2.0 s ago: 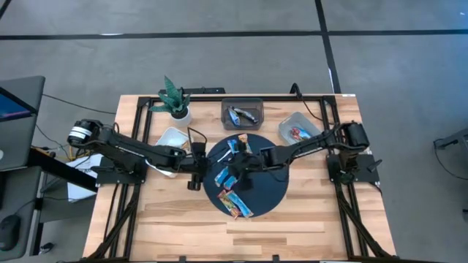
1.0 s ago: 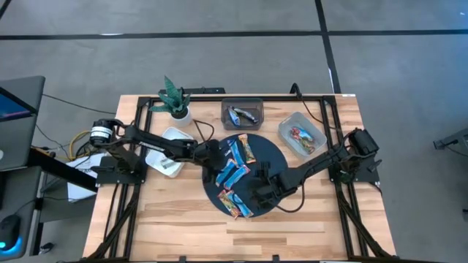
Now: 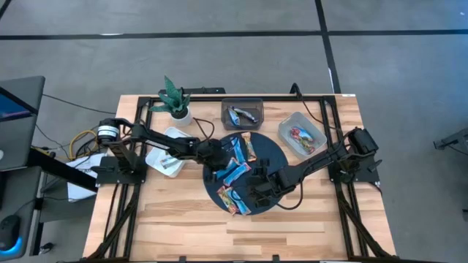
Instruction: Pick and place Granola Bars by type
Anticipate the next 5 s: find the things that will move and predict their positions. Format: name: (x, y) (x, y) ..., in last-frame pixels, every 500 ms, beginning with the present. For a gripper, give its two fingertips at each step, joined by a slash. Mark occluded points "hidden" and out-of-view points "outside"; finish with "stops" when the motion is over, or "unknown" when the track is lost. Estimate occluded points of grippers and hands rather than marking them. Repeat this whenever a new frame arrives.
blue granola bar: (226, 169) (208, 161) (190, 153) (175, 146) (174, 148) (174, 150) stops
blue granola bar: (237, 174) (236, 174) (235, 174) (235, 174) (235, 174) (233, 173) (232, 172) (233, 171) (238, 171) (259, 150) hidden
robot's left gripper: (226, 168)/(226, 168) (216, 164)/(216, 164) (177, 147)/(177, 147) (171, 150)/(171, 150) (168, 149)/(170, 153) (179, 151)/(183, 160) (188, 154)/(191, 164) stops
robot's right gripper: (252, 183)/(252, 176) (251, 182)/(252, 175) (250, 180)/(250, 173) (248, 172)/(248, 166) (246, 172)/(246, 165) (238, 180)/(236, 173) (238, 175)/(236, 169) (238, 175)/(238, 174) (245, 172)/(245, 171) (283, 144)/(283, 143) (296, 133)/(298, 132)

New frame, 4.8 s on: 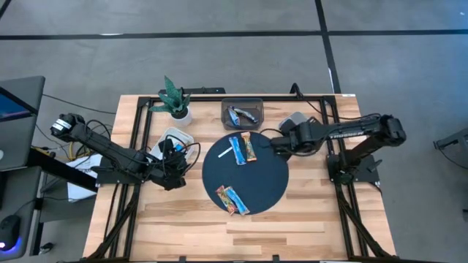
round dark mat: (245, 172) (245, 172) (245, 172) (245, 172) (245, 172) (245, 173) (246, 183) (248, 188) stops
blue granola bar: (238, 150) (238, 150) (238, 150) (238, 150) (238, 150) (238, 150) (242, 160) stops
red and yellow granola bar: (227, 200) (227, 200) (227, 200) (227, 200) (227, 200) (225, 200) (221, 207) (222, 211) stops
orange granola bar: (249, 146) (249, 146) (249, 146) (249, 146) (249, 146) (249, 147) (254, 158) (255, 161) stops
blue granola bar: (237, 200) (237, 200) (237, 200) (237, 200) (237, 200) (235, 201) (231, 210) (233, 214) stops
robot's left gripper: (187, 154)/(190, 164) (187, 155)/(191, 164) (195, 163)/(196, 173) (212, 188)/(208, 197) (222, 180)/(219, 189) (226, 156)/(224, 165) (225, 159)/(223, 168) (227, 160)/(224, 169) (237, 162)/(233, 170) (246, 160)/(240, 166) (245, 158)/(239, 164)
robot's right gripper: (295, 135)/(297, 133) (297, 134)/(301, 130) (284, 139)/(291, 131) (261, 165)/(264, 155) (259, 170)/(260, 161) (258, 180)/(259, 172) (257, 198)/(257, 190) (255, 197)/(254, 192) (260, 187)/(260, 181) (268, 193)/(269, 187) (271, 192)/(272, 187)

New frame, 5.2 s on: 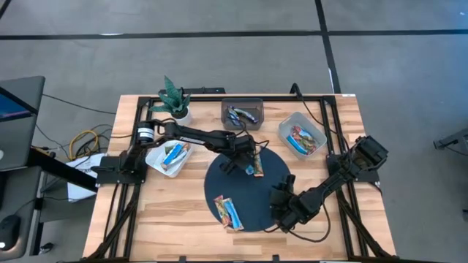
blue granola bar: (246, 161) (241, 161) (239, 161) (245, 142) (246, 120) (246, 106) (246, 118) stops
robot's left gripper: (246, 158)/(240, 164) (238, 158)/(235, 163) (234, 161)/(233, 163) (237, 144)/(236, 146) (246, 106)/(246, 108) (242, 100)/(242, 106) (231, 110)/(231, 120) (202, 143)/(200, 154) (183, 155)/(183, 166) (188, 166)/(187, 177) (193, 168)/(193, 179)
robot's right gripper: (270, 192)/(271, 187) (270, 192)/(272, 186) (270, 191)/(272, 186) (270, 189)/(272, 184) (269, 189)/(271, 184) (269, 189)/(271, 183) (269, 188)/(270, 183) (265, 187)/(267, 182) (244, 178)/(245, 172) (237, 180)/(238, 174) (246, 169)/(247, 164)

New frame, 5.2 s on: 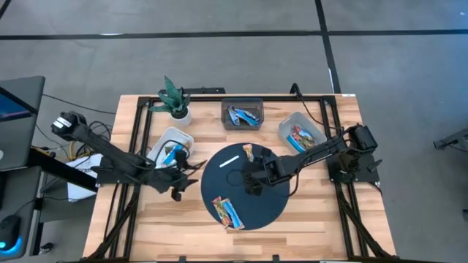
red and yellow granola bar: (222, 212) (222, 212) (222, 212) (222, 212) (223, 210) (227, 201) (232, 190) (236, 176) (233, 171) (229, 175) (230, 176)
robot's left gripper: (200, 169)/(198, 180) (214, 194)/(208, 203) (219, 200)/(212, 208) (222, 199)/(216, 207) (222, 197)/(216, 205) (221, 198)/(218, 202) (220, 195)/(218, 198) (230, 166)/(229, 171) (227, 164)/(227, 168) (227, 162)/(226, 170) (225, 170)/(222, 178)
robot's right gripper: (248, 170)/(250, 165) (250, 180)/(251, 174) (251, 185)/(251, 179) (251, 185)/(251, 179) (251, 185)/(251, 179) (251, 185)/(251, 179) (253, 185)/(254, 179) (254, 182)/(255, 177) (247, 177)/(249, 170) (238, 179)/(240, 166) (234, 184)/(235, 171)

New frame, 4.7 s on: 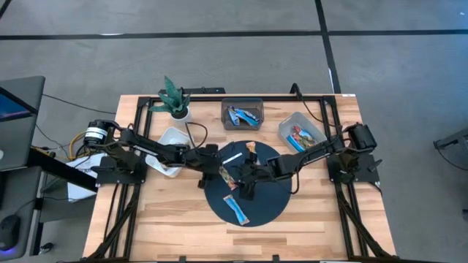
round dark mat: (247, 183) (249, 180) (251, 178) (251, 178) (250, 177) (251, 176) stops
red and yellow granola bar: (227, 178) (231, 174) (235, 171) (235, 175) (234, 176) (234, 175) (233, 171) (263, 149) (288, 129) (293, 127) (297, 135)
orange granola bar: (254, 156) (256, 154) (258, 151) (258, 151) (257, 151) (257, 150) stops
blue granola bar: (236, 210) (238, 206) (240, 203) (240, 203) (237, 203) (238, 202) (240, 200) stops
robot's left gripper: (224, 166)/(223, 174) (228, 166)/(226, 174) (232, 163)/(231, 171) (232, 169)/(231, 177) (233, 170)/(231, 179) (228, 171)/(226, 179) (219, 167)/(218, 175) (218, 167)/(217, 175) (220, 167)/(219, 175) (220, 167)/(219, 175) (225, 166)/(224, 175)
robot's right gripper: (233, 183)/(235, 170) (234, 184)/(236, 171) (237, 183)/(239, 171) (236, 183)/(239, 171) (234, 185)/(237, 173) (235, 182)/(237, 176) (237, 181)/(237, 177) (263, 157)/(266, 154) (293, 139)/(296, 137) (297, 133)/(302, 130) (286, 136)/(295, 129)

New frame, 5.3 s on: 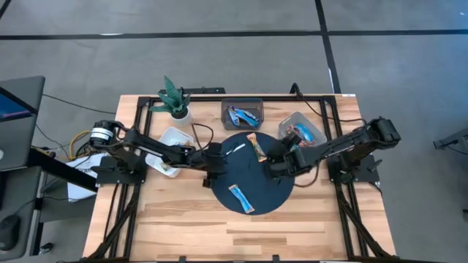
round dark mat: (252, 172) (253, 174) (248, 178) (242, 182) (239, 184) stops
orange granola bar: (257, 147) (256, 148) (252, 152) (247, 155) (244, 158) (244, 158) (243, 158) (242, 158) (242, 158) (239, 155) (235, 151)
blue granola bar: (241, 199) (244, 201) (237, 206) (229, 210) (224, 213) stops
robot's left gripper: (227, 164)/(226, 172) (227, 171)/(225, 178) (219, 179)/(217, 186) (226, 171)/(223, 179) (235, 160)/(232, 168) (239, 156)/(235, 163) (248, 156)/(244, 163) (246, 157)/(242, 164) (244, 158)/(241, 163) (242, 158)/(241, 161) (223, 149)/(222, 152)
robot's right gripper: (270, 148)/(277, 140) (262, 170)/(266, 160) (263, 176)/(266, 167) (258, 182)/(260, 173) (255, 184)/(256, 176) stops

